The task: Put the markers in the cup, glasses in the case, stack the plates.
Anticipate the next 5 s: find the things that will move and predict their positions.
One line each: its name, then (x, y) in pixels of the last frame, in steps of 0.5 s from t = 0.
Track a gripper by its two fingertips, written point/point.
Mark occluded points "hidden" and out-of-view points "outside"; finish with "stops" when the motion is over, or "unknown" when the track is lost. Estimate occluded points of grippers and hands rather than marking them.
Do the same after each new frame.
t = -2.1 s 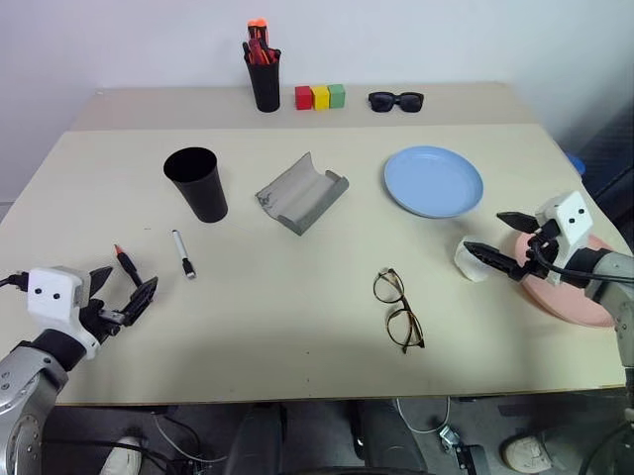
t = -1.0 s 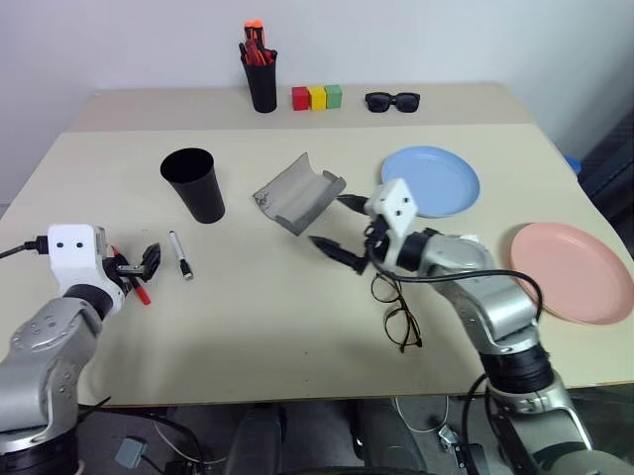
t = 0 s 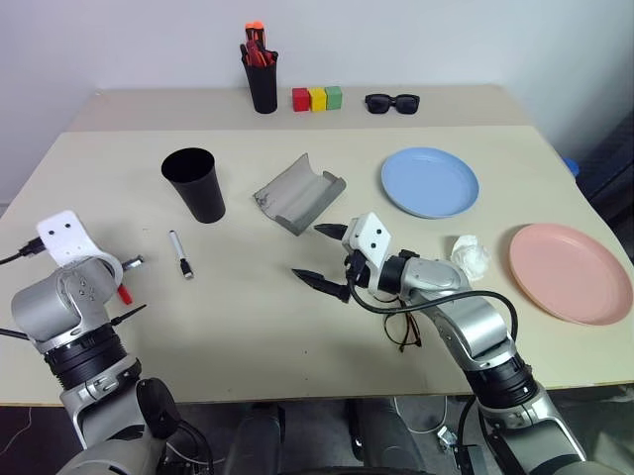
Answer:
red and black marker: (112, 274) (142, 86) (177, 97) (185, 151) (189, 173) (191, 173) (192, 173) (192, 173) hidden hidden (192, 173)
white marker with black cap: (182, 254) (182, 254) (182, 254) (182, 254) hidden hidden hidden (140, 78) (180, 110) hidden (204, 182)
left gripper: (105, 273)/(116, 270) (136, 75)/(144, 73) (172, 85)/(181, 85) (135, 104)/(164, 96) (124, 143)/(160, 133) (153, 212)/(178, 205) (164, 215)/(173, 212) (135, 76)/(144, 74) (170, 107)/(186, 105) (182, 131)/(221, 130) (299, 196)/(323, 211)
right gripper: (291, 269)/(313, 227) (282, 201)/(316, 162) (276, 196)/(312, 158) (271, 205)/(305, 166) (268, 211)/(302, 171) (266, 216)/(299, 176) (265, 214)/(298, 175) (266, 196)/(302, 157) (270, 198)/(307, 161) (281, 204)/(316, 166) (330, 235)/(357, 191)

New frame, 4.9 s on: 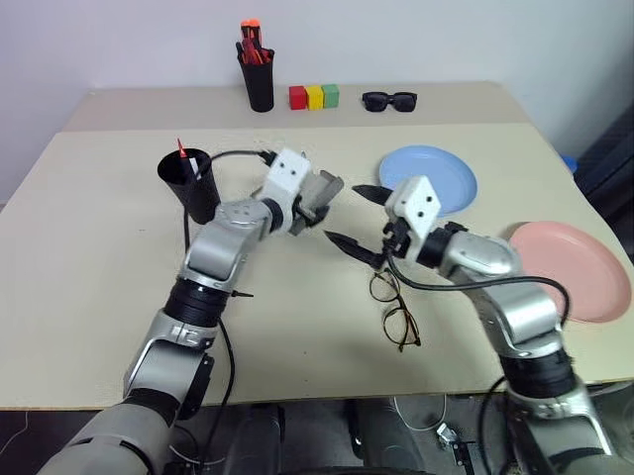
grey glasses case: (301, 195) (300, 197) (310, 229) (310, 247) (304, 248) (300, 249) (300, 249) (300, 249) (303, 253) (304, 269) (305, 278)
tortoiseshell eyeglasses: (398, 310) (398, 310) (398, 310) (387, 288) (367, 253) (315, 218) (302, 257) (302, 257) (302, 257) hidden hidden
left gripper: (299, 192)/(326, 209) (297, 210)/(310, 219) (301, 253)/(306, 259) (283, 266)/(287, 285) (242, 268)/(255, 289) (213, 272)/(232, 294) (212, 261)/(233, 283) (273, 196)/(279, 200) (290, 211)/(295, 215) (298, 239)/(302, 246) (302, 244)/(306, 251)
right gripper: (323, 231)/(351, 187) (358, 253)/(383, 208) (388, 295)/(410, 259) (384, 287)/(402, 261) (366, 252)/(375, 238) (318, 219)/(321, 212) (304, 264)/(305, 255) (315, 262)/(319, 218) (367, 288)/(380, 246) (383, 255)/(405, 221) (399, 224)/(418, 206)

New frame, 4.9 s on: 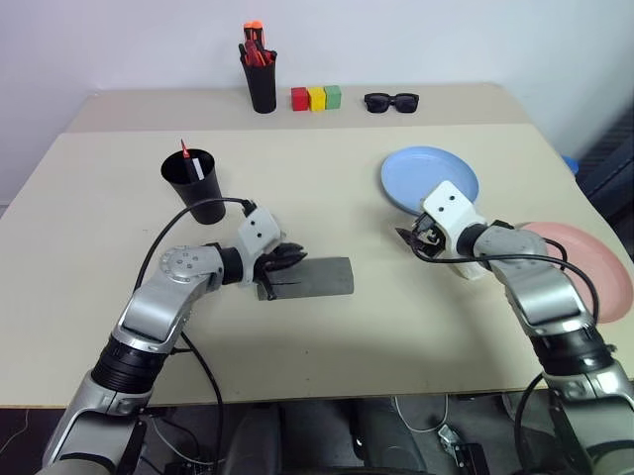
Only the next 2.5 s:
blue plate: (432, 181) (440, 171) (567, 215) (579, 273) stops
crumpled white tissue: (472, 258) (472, 258) (472, 258) (477, 257) (507, 261) (537, 264)
left gripper: (304, 246)/(308, 253) (294, 236)/(299, 241) (329, 241)/(332, 248) (340, 240)/(344, 247) (328, 234)/(332, 241) (316, 228)/(320, 235)
right gripper: (394, 228)/(417, 208) (418, 211)/(423, 200) (530, 250)/(536, 238) (467, 277)/(497, 242) (499, 273)/(520, 243) (531, 270)/(543, 243)

